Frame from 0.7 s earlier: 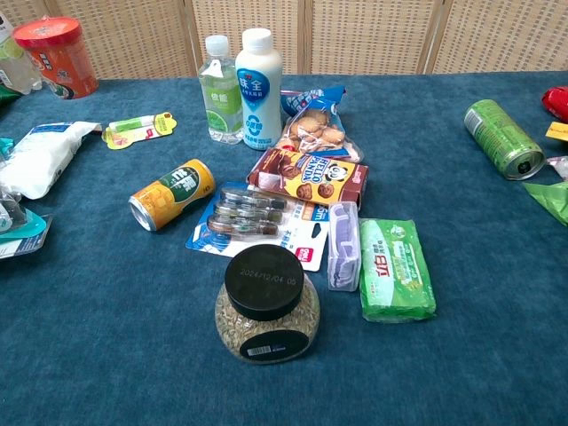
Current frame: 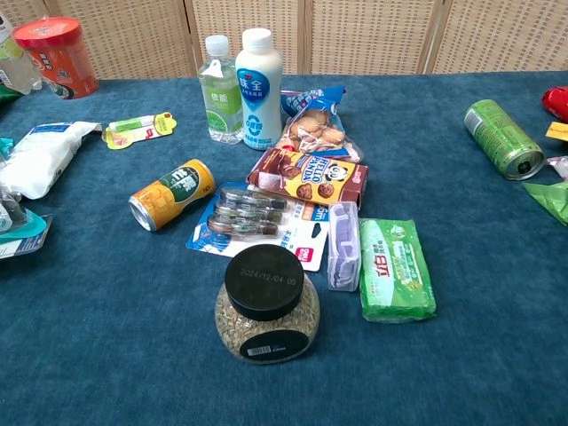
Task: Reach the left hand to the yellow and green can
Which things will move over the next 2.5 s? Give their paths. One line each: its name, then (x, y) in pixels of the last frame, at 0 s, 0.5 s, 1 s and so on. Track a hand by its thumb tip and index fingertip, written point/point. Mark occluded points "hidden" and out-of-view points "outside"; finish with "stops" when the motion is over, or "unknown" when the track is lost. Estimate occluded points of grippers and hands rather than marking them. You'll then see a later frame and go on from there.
yellow and green can: (172, 194) (172, 194) (172, 194) (166, 197) (104, 122) (10, 14)
left robot hand: outside (112, 209)/(128, 117) (176, 222)/(185, 147) (169, 206)/(182, 161) (101, 133)/(115, 81) outside

